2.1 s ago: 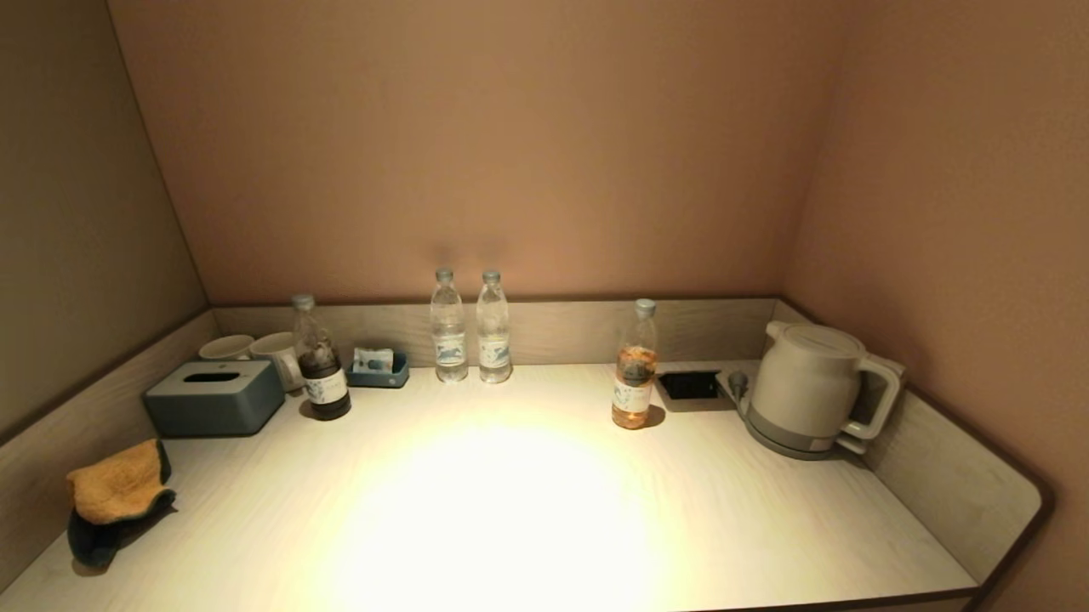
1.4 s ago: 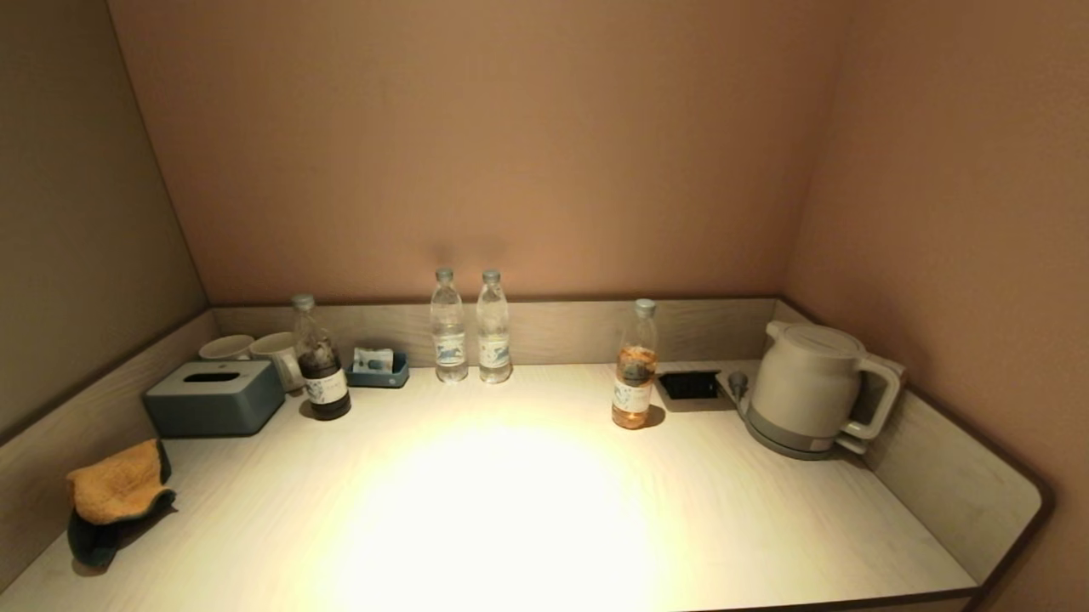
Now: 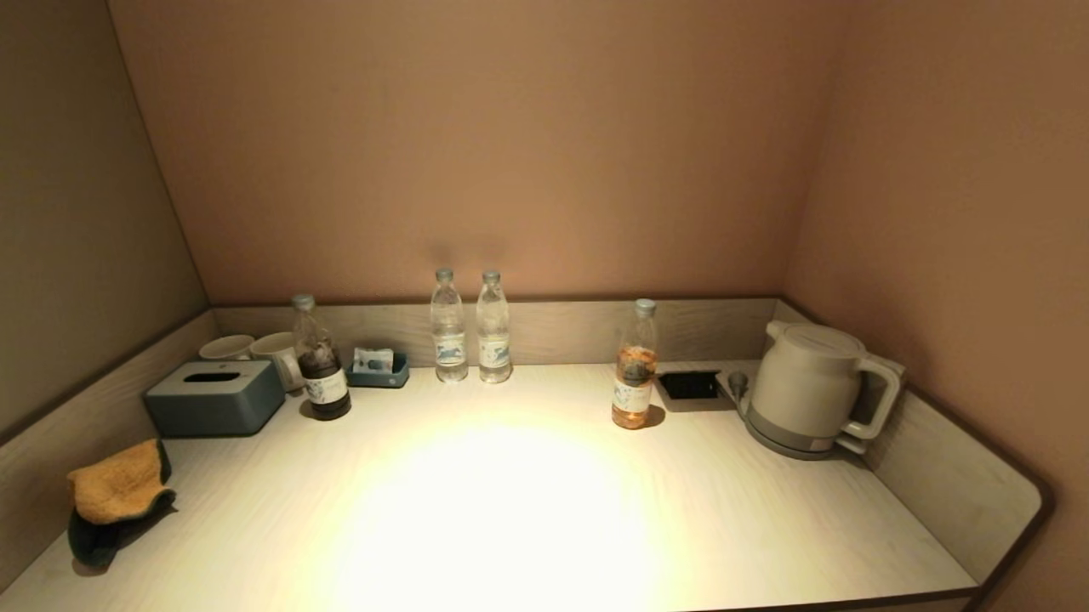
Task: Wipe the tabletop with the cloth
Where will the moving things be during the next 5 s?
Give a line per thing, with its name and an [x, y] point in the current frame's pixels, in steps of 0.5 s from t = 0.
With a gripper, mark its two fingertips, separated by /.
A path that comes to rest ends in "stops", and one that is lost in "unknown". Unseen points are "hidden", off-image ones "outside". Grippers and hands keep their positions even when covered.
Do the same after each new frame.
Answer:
orange and dark grey cloth: [119, 498] [119, 498] [119, 498] [119, 498] [119, 498] [119, 498] [121, 497] [110, 470] [185, 449] [283, 430] [370, 417]
robot's left gripper: outside [21, 445]/[25, 444] [64, 477]/[67, 476] [72, 488]/[82, 485] [59, 482]/[121, 464] [70, 497]/[148, 474] [97, 488]/[139, 477] [98, 465]/[103, 463] [117, 395]/[123, 394] [252, 380]/[256, 380] [354, 397]/[357, 399]

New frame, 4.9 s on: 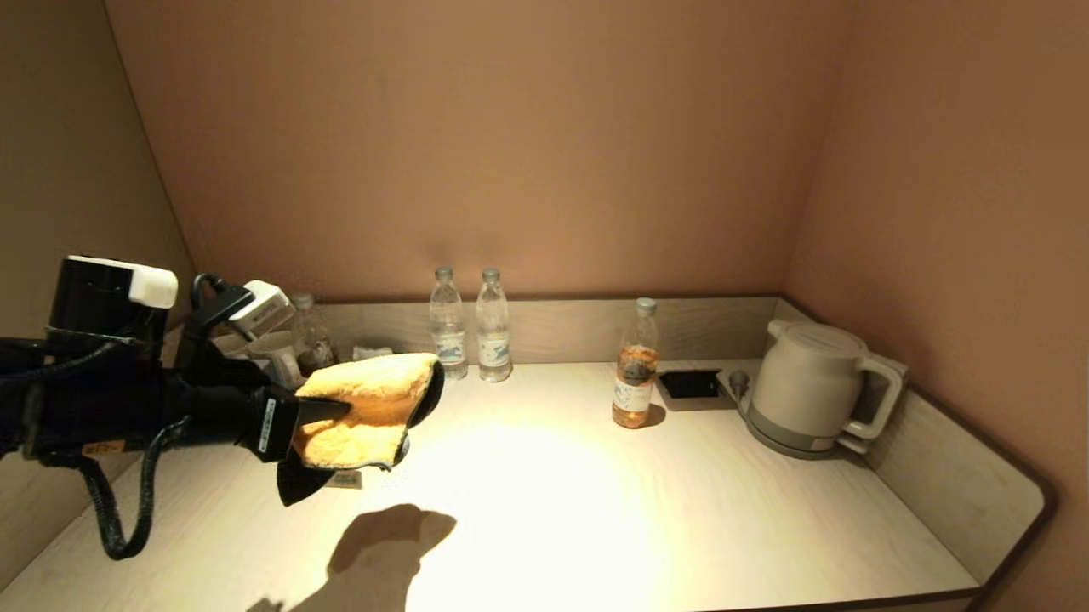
orange and dark grey cloth: [359, 418] [437, 415] [456, 447] [444, 457] [450, 477] [456, 498] [479, 512] [529, 516] [520, 466] [500, 434] [482, 423]
robot's left gripper: [343, 398]/[346, 399] [426, 399]/[430, 400] [447, 430]/[450, 431] [431, 450]/[435, 451] [411, 475]/[415, 476] [425, 500]/[428, 502] [484, 516]/[488, 518] [537, 508]/[540, 510] [520, 453]/[524, 454] [489, 412]/[493, 413] [478, 419]/[481, 420]

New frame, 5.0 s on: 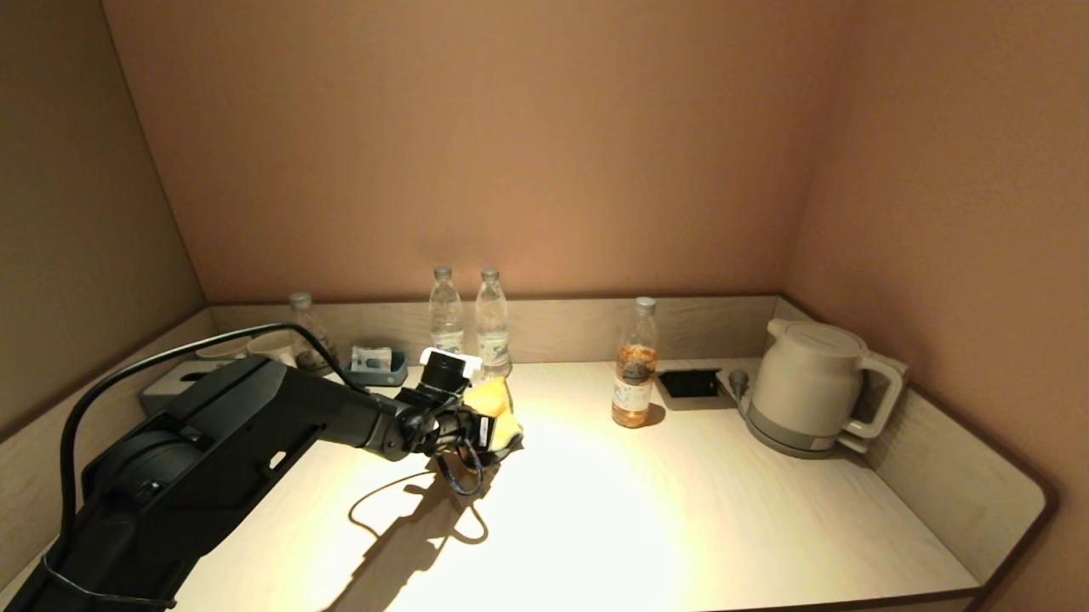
orange and dark grey cloth: [482, 423] [486, 462] [491, 500] [489, 534] [403, 505] [367, 463] [427, 461] [516, 480] [553, 515] [509, 528] [416, 483]
robot's left gripper: [478, 419]/[481, 420] [492, 454]/[496, 455] [514, 499]/[518, 501] [476, 538]/[480, 541] [380, 502]/[384, 503] [342, 463]/[346, 464] [407, 455]/[411, 456] [511, 469]/[514, 471] [552, 496]/[556, 498] [491, 534]/[495, 536] [370, 485]/[374, 487]

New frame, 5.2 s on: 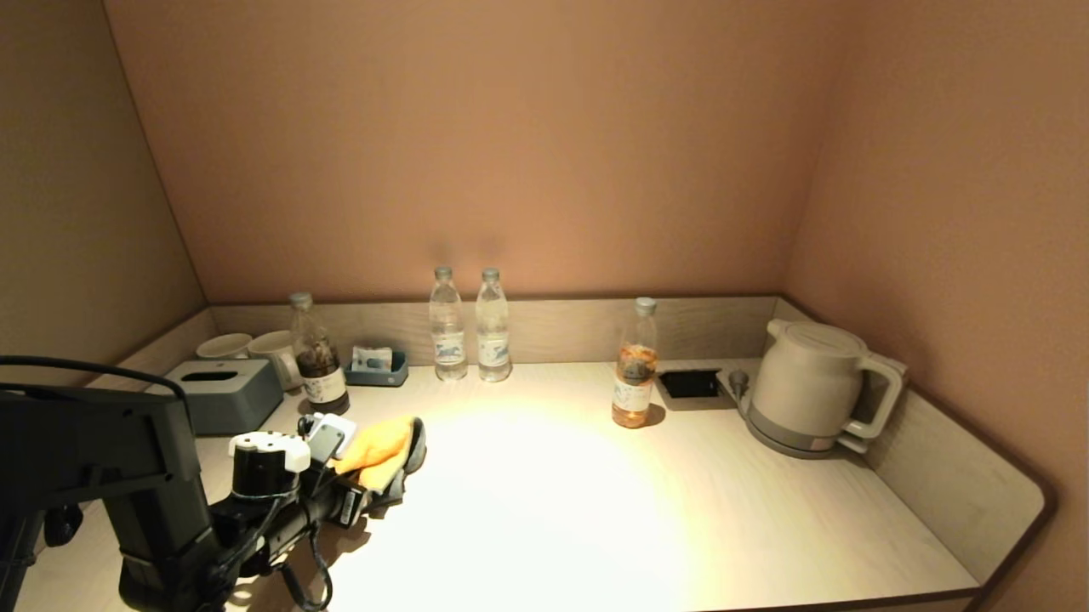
orange and dark grey cloth: [376, 461] [454, 475] [528, 491] [580, 498] [488, 422] [379, 395] [277, 394] [181, 381] [122, 396] [110, 412] [111, 426]
robot's left gripper: [354, 462]/[358, 464] [413, 452]/[416, 454] [508, 478]/[512, 481] [565, 481]/[569, 484] [468, 402]/[473, 404] [374, 361]/[379, 362] [257, 363]/[263, 364] [152, 351]/[158, 351] [109, 359]/[115, 359] [96, 395]/[102, 394] [104, 405]/[109, 404]

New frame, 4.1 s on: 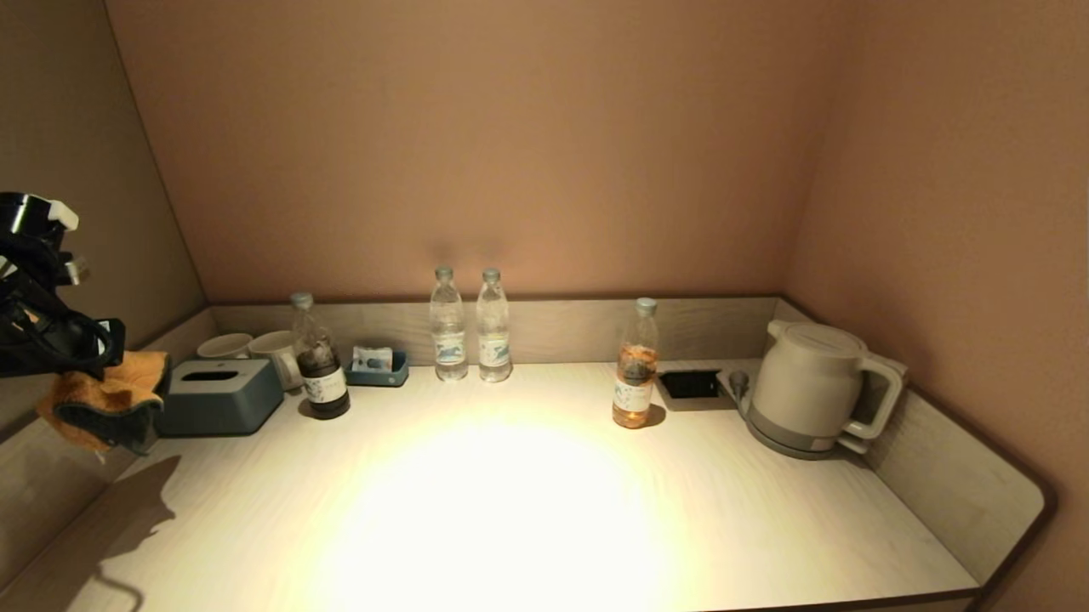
orange and dark grey cloth: [109, 401] [110, 416] [111, 430] [118, 449] [146, 483] stops
robot's left gripper: [100, 370]/[106, 370] [100, 400]/[105, 399] [103, 408]/[109, 407] [98, 418]/[124, 414] [78, 422]/[148, 410] [52, 380]/[142, 362] [68, 306]/[95, 299] [36, 262]/[39, 261] outside outside outside

